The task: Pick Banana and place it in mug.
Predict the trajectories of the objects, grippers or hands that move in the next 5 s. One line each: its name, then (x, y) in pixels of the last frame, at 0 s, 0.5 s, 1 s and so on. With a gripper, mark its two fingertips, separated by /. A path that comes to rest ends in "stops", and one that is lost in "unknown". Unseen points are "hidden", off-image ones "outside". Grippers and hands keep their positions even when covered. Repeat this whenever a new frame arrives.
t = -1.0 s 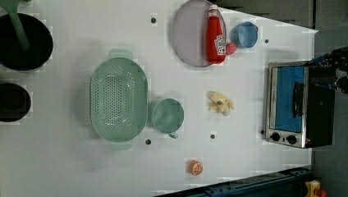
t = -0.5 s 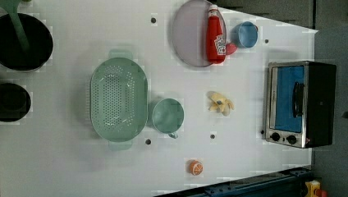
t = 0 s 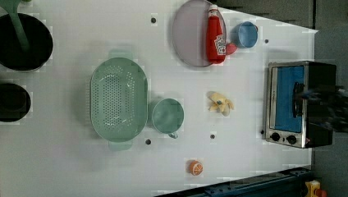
peeled toy banana: (221, 103) (221, 103) (221, 103) (221, 103) (220, 101) (228, 102) (265, 107) (287, 115) (256, 125) (207, 131) (175, 123)
black two-finger gripper: (296, 96)/(310, 121) (241, 105)/(257, 120) (229, 103)/(244, 116) (217, 101)/(231, 112) (214, 99)/(221, 103) (223, 100)/(228, 102) (259, 102)/(265, 105) (281, 110)/(288, 113) (249, 120)/(256, 123) (201, 125)/(207, 128) (171, 118)/(177, 121)

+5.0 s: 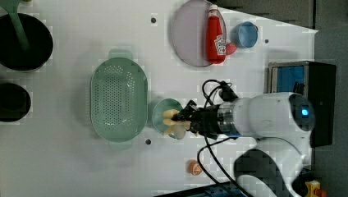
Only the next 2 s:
black two-finger gripper: (171, 118)/(177, 121) (174, 112)/(182, 118) (192, 106)/(204, 119) (210, 100)/(226, 121) (220, 97)/(238, 121)

